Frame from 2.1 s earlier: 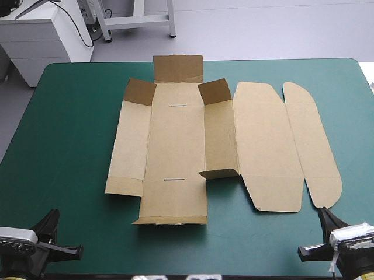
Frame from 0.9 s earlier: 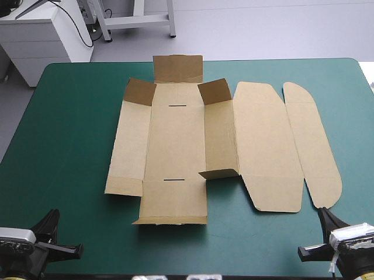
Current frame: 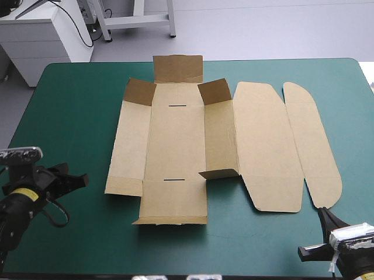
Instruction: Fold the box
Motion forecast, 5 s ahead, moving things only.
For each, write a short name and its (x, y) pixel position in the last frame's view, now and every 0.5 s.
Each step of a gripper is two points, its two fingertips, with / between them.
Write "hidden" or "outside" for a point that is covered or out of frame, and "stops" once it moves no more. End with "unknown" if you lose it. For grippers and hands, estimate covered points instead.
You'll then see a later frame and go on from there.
brown cardboard box: (219, 145) (219, 145) (219, 145) (219, 145) (219, 145) (216, 147) (207, 151) (202, 158) (202, 169) (202, 180) (203, 186)
left gripper: (64, 163)/(67, 165) (108, 156)/(108, 160) (95, 155)/(95, 159) (102, 152)/(96, 159) (122, 154)/(107, 164) (132, 156)/(120, 164) (121, 148)/(115, 152) (121, 136)/(119, 139) (138, 120)/(137, 123) (155, 105)/(155, 108) (156, 109)/(156, 112)

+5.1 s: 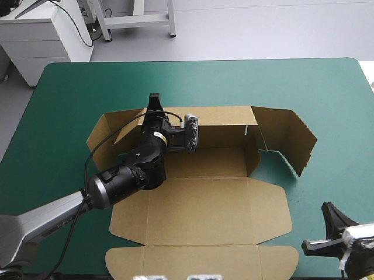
brown cardboard box: (203, 187) (204, 183) (207, 184) (207, 184) (205, 184) (202, 186) (199, 187) (198, 188) (197, 188) (195, 188) (193, 188)
left gripper: (155, 110)/(155, 114) (154, 103)/(154, 106) (160, 104)/(160, 108) (164, 108)/(164, 112) (164, 108)/(164, 112) (163, 108)/(163, 112) (163, 108)/(163, 111) (160, 108)/(160, 111) stops
right gripper: (324, 204)/(330, 202) (316, 153)/(319, 150) (290, 106)/(291, 103) (282, 95)/(283, 92) (281, 112)/(282, 109) (274, 131)/(277, 127) (268, 149)/(271, 146) (264, 160)/(285, 146) (247, 156)/(270, 145) (241, 149)/(264, 139) (236, 141)/(260, 132)

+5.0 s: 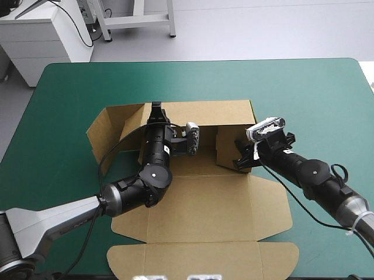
brown cardboard box: (193, 188) (194, 188) (196, 188) (201, 179) (205, 174) (206, 174) (201, 173) (200, 179) (207, 188) (203, 188) (198, 186)
left gripper: (157, 107)/(157, 111) (156, 107)/(156, 111) (162, 102)/(161, 118) (174, 115)/(174, 130) (175, 118)/(175, 130) (139, 103)/(139, 110) (90, 99)/(89, 103) (71, 112)/(71, 116) (74, 118)/(74, 123) stops
right gripper: (236, 141)/(260, 132) (247, 137)/(251, 135) (247, 137)/(251, 134) (245, 121)/(249, 119) (244, 112)/(247, 110) (244, 113)/(248, 111) (244, 113)/(247, 111) (248, 118)/(252, 118) (255, 126)/(260, 125) (252, 126)/(262, 125) (243, 137)/(269, 139)

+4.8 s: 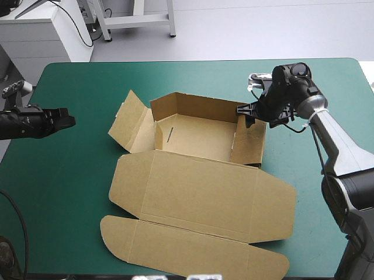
brown cardboard box: (198, 186) (198, 186) (198, 186) (205, 193) (201, 166) (204, 161) (209, 161) (216, 161) (227, 163) (233, 163) (233, 163)
left gripper: (74, 118)/(75, 123) (75, 119)/(75, 124) (76, 119)/(76, 124) (74, 119)/(75, 124) (74, 119)/(74, 123) (86, 117)/(86, 121) (101, 114)/(101, 119) (116, 112)/(116, 117) (137, 112)/(137, 116) (152, 107)/(152, 112) (159, 101)/(160, 106)
right gripper: (248, 126)/(271, 127) (238, 151)/(266, 155) (242, 154)/(264, 156) (255, 157)/(261, 157) (266, 124)/(271, 123) (272, 117)/(276, 116) (276, 116)/(280, 115) (278, 116)/(283, 114) (276, 113)/(281, 112) stops

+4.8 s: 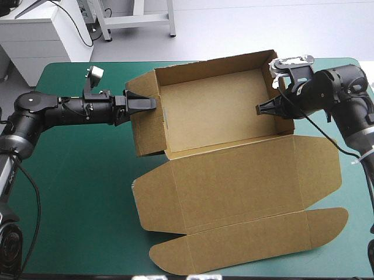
brown cardboard box: (233, 163) (232, 162) (229, 162) (227, 162) (227, 164) (226, 163) (222, 161) (223, 157) (228, 152) (225, 160) (216, 174)
left gripper: (155, 101)/(156, 106) (164, 101)/(165, 107) (173, 103)/(173, 109) (178, 107)/(178, 113) (179, 111)/(180, 116) (178, 116)/(179, 121) (173, 118)/(173, 123) (171, 116)/(172, 120) (171, 113)/(172, 118) (170, 119)/(169, 123) (167, 129)/(164, 131)
right gripper: (275, 111)/(279, 110) (275, 111)/(279, 110) (272, 110)/(277, 109) (268, 111)/(272, 110) (266, 111)/(271, 110) (265, 111)/(270, 110) (259, 107)/(264, 106) (256, 100)/(261, 98) (260, 95)/(265, 93) (260, 107)/(264, 105) (257, 127)/(262, 127)

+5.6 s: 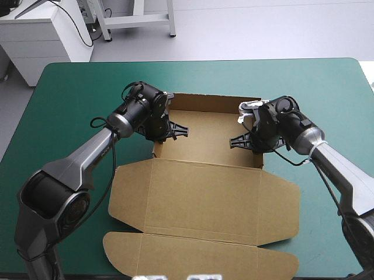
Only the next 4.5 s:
brown cardboard box: (206, 190) (203, 190) (201, 190) (201, 190) (205, 187) (223, 172) (242, 157) (295, 150) (322, 154) (325, 159)
left gripper: (163, 141)/(158, 141) (168, 143)/(158, 142) (170, 137)/(158, 135) (154, 105)/(148, 106) (114, 125)/(110, 126) (91, 169)/(91, 171) (69, 214)/(72, 216) (65, 221)/(70, 222) (66, 217)/(71, 218) (67, 214)/(71, 216)
right gripper: (254, 152)/(259, 152) (244, 154)/(262, 154) (235, 151)/(265, 152) (237, 134)/(265, 135) (244, 150)/(264, 151) (267, 135)/(280, 136) (290, 120)/(296, 120) (348, 121)/(350, 122) (370, 124)/(373, 128) (366, 124)/(373, 131)

